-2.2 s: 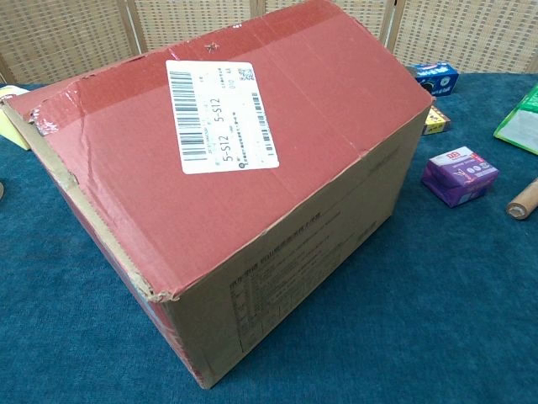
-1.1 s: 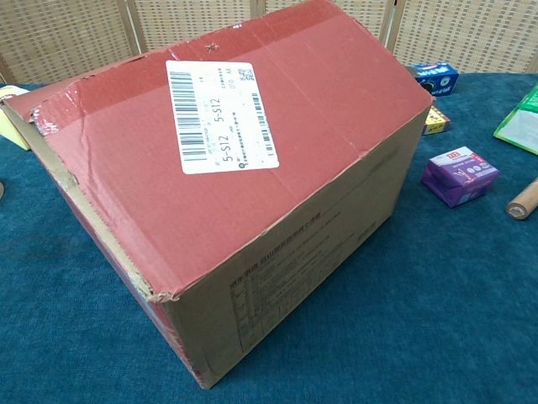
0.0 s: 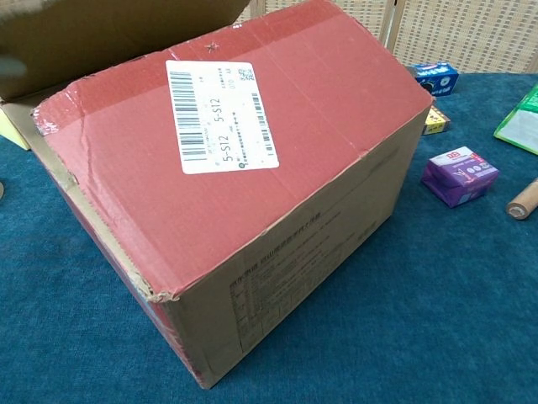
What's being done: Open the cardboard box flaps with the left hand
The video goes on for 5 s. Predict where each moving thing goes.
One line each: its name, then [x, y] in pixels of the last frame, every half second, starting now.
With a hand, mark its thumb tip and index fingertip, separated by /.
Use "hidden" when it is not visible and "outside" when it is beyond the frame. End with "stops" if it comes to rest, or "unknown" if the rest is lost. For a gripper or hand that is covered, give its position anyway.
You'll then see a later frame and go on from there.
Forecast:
red and brown cardboard box: [223, 181] [223, 181] [223, 181] [223, 181] [223, 181] [223, 181] [223, 180] [224, 176] [226, 172] [233, 178] [242, 200]
five-fingered robot hand: [22, 68]/[34, 17] outside outside outside [32, 50]/[56, 26] [100, 41]/[162, 27] [188, 18]/[251, 21] outside outside outside [395, 42]/[395, 8]

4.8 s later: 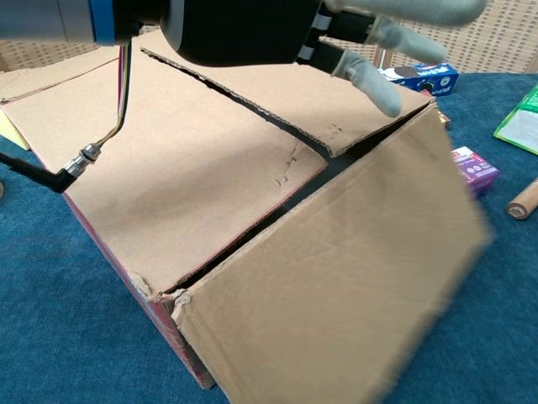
five-fingered robot hand: [482, 7]/[458, 13] [265, 96]/[299, 1] [189, 115]/[234, 0] [208, 104]/[240, 0] [234, 95]/[244, 0] [238, 19]/[252, 0] outside outside outside [227, 32]/[214, 6] [246, 66]/[227, 47]

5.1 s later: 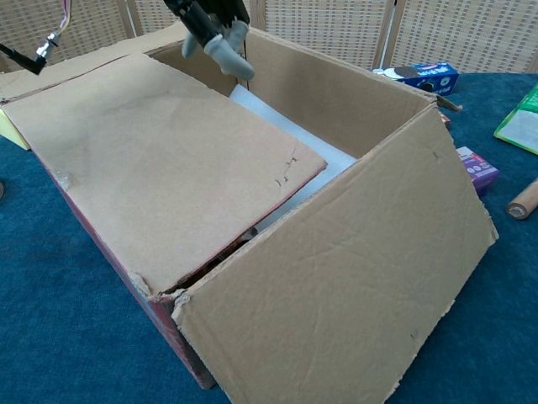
red and brown cardboard box: [242, 200] [242, 200] [242, 200] [241, 199] [238, 196] [236, 196] [233, 199] [230, 208] [227, 212] stops
five-fingered robot hand: [251, 74]/[230, 57] [269, 87]/[230, 99] [251, 87]/[215, 94] [241, 72]/[206, 80] outside outside [66, 23]/[37, 15] [14, 21]/[0, 8] outside outside outside

